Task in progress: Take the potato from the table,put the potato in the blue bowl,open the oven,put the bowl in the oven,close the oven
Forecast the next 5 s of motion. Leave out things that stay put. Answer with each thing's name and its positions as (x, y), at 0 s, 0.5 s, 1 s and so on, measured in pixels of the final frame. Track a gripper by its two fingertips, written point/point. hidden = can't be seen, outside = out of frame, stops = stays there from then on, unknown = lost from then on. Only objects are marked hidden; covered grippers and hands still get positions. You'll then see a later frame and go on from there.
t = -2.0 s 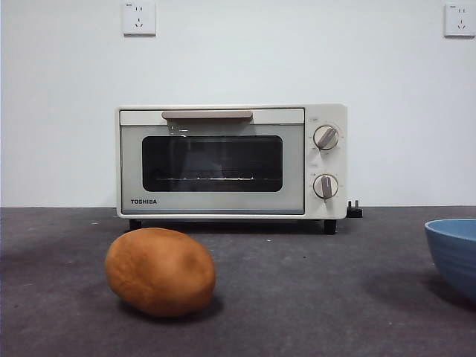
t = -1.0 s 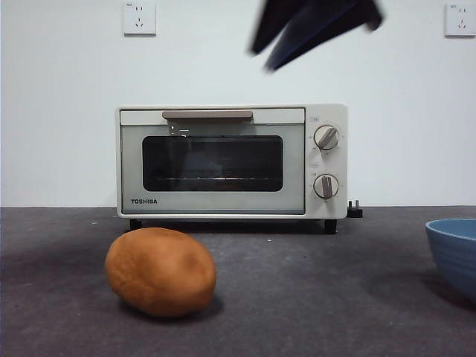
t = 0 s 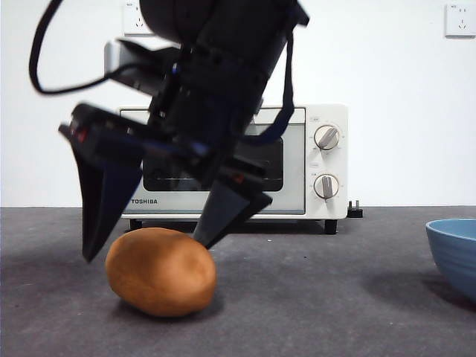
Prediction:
brown potato: (161, 272) (155, 272) (263, 94) (369, 73) (452, 178) (473, 230) (473, 243) stops
left gripper: outside outside outside outside outside outside (101, 25)/(106, 21) (179, 68)/(183, 65) (191, 106)/(195, 104) (186, 113)/(191, 111) (191, 124)/(196, 121)
right gripper: (88, 260)/(192, 255) (104, 290)/(183, 270) (227, 118)/(295, 87) (335, 88)/(394, 68) (439, 192)/(460, 178) (459, 245)/(475, 233) (451, 246)/(475, 236) (450, 84)/(475, 77) outside outside outside

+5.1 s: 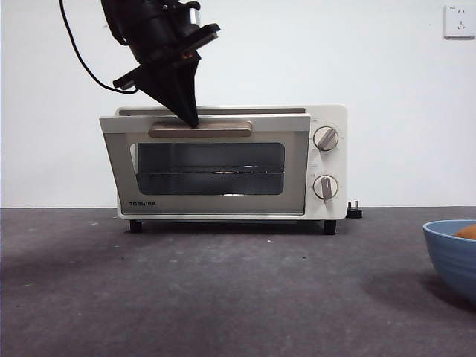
brown potato: (473, 244) (473, 244) (473, 244) (473, 244) (473, 244) (473, 244) (473, 244) (473, 244) (470, 242) (372, 155) (251, 126)
blue bowl: (460, 259) (460, 259) (460, 259) (460, 259) (460, 259) (460, 259) (460, 259) (460, 259) (454, 259) (373, 168) (254, 136)
oven door with glass window: (207, 164) (205, 173) (201, 191) (199, 209) (198, 221) stops
left gripper: (193, 126)/(197, 124) (186, 149)/(192, 148) (164, 205)/(170, 203) (157, 225)/(164, 225) (164, 213)/(170, 212) outside outside outside outside outside outside
right gripper: outside outside outside outside outside outside outside outside outside (413, 147)/(416, 154) (292, 139)/(296, 144)

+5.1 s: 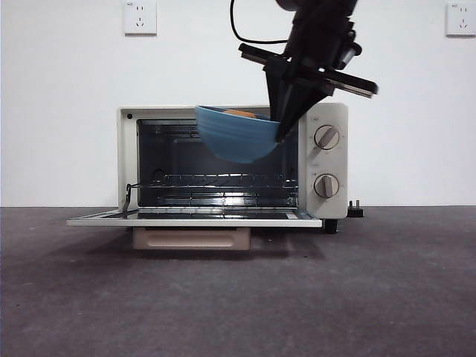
brown potato: (237, 124) (240, 135) (257, 143) hidden hidden hidden hidden hidden hidden hidden hidden
blue bowl: (239, 134) (239, 145) (255, 152) (252, 159) (251, 162) stops
left gripper: outside outside outside outside outside outside outside outside outside (71, 165)/(77, 161) (67, 195)/(73, 191)
right gripper: (274, 138)/(279, 142) (269, 146)/(274, 149) (281, 154)/(285, 157) (272, 157)/(280, 161) (269, 153)/(280, 158) (266, 147)/(278, 152) (271, 98)/(284, 105) (303, 0)/(315, 16) outside outside outside

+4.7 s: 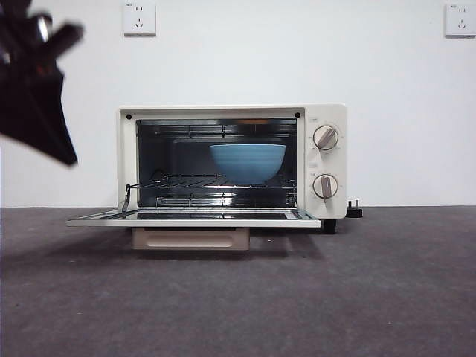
oven door with glass window: (198, 221) (198, 221) (198, 221) (199, 211) (204, 184) (210, 166) (213, 161) stops
left gripper: (71, 165)/(77, 161) (65, 221)/(70, 217) (69, 247)/(74, 243) (85, 235)/(89, 232) (106, 195)/(109, 192) (122, 143)/(125, 140) (115, 129)/(118, 126) (31, 46)/(35, 43) outside outside outside

